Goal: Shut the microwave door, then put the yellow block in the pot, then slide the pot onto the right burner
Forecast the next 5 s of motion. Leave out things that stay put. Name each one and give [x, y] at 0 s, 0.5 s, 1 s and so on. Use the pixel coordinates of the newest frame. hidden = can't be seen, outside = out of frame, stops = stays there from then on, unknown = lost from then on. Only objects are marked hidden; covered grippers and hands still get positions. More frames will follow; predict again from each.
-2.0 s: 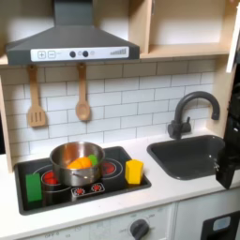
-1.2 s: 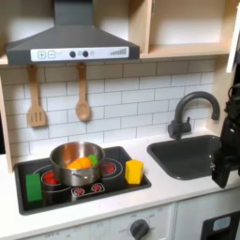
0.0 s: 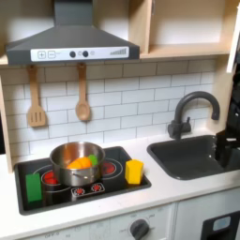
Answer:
white microwave door: [235, 37] [235, 37] [235, 37] [235, 37] [234, 36] [218, 31] [215, 30] [210, 29] [204, 28] [201, 27] [198, 26]
gripper: [236, 160] outside outside outside [236, 116] [222, 111] [212, 107] [202, 104] [192, 100] [184, 99] [179, 96]

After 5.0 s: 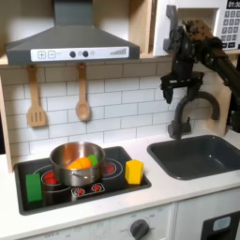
gripper: [179, 96] [173, 92] [169, 91] [168, 98] [165, 109] [155, 128] [148, 141] [137, 152] [134, 152] stops

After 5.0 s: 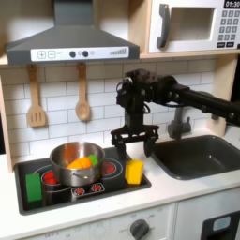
yellow block: [134, 172] [134, 172] [134, 172] [134, 172] [135, 172] [136, 172] [136, 172] [137, 173] [133, 159] [119, 149] [105, 139]
gripper: [134, 153] [133, 153] [132, 157] [135, 160] [137, 165] [136, 170] [135, 174] [136, 174] [131, 160] [122, 147] [106, 136]

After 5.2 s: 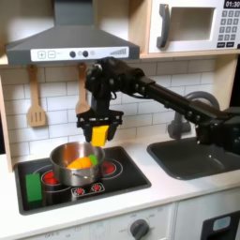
yellow block: [100, 135] [88, 152] [80, 168] [76, 168] [76, 168] [76, 168] [83, 166] [95, 164] [108, 161] [116, 160] [118, 160]
steel pot: [77, 164] [78, 164] [78, 164] [78, 164] [78, 164] [78, 164] [86, 164] [101, 162] [116, 159] [125, 158] [128, 159]
toy carrot: [83, 163] [79, 162] [76, 160] [76, 160] [76, 160] [76, 161] [84, 160] [101, 159] [117, 157] [127, 157] [131, 157]
gripper: [98, 134] [86, 136] [82, 143] [82, 151] [82, 156] [84, 158] [94, 158] [109, 157] [125, 155] [134, 154] [134, 156]

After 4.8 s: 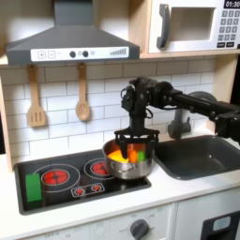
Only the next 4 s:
yellow block: [119, 159] [116, 162] [112, 166] [110, 168] [110, 165] [107, 161] [108, 160] [111, 160] [114, 160]
steel pot: [128, 158] [127, 160] [123, 165] [120, 168] [120, 165] [117, 160] [119, 159] [122, 160] [125, 160]
toy carrot: [130, 157] [130, 159] [127, 163] [126, 165] [126, 164] [122, 162] [123, 159] [126, 158] [130, 158]
gripper: [136, 154] [126, 159] [115, 159] [116, 163] [117, 168] [116, 173] [117, 172] [120, 156] [120, 145]

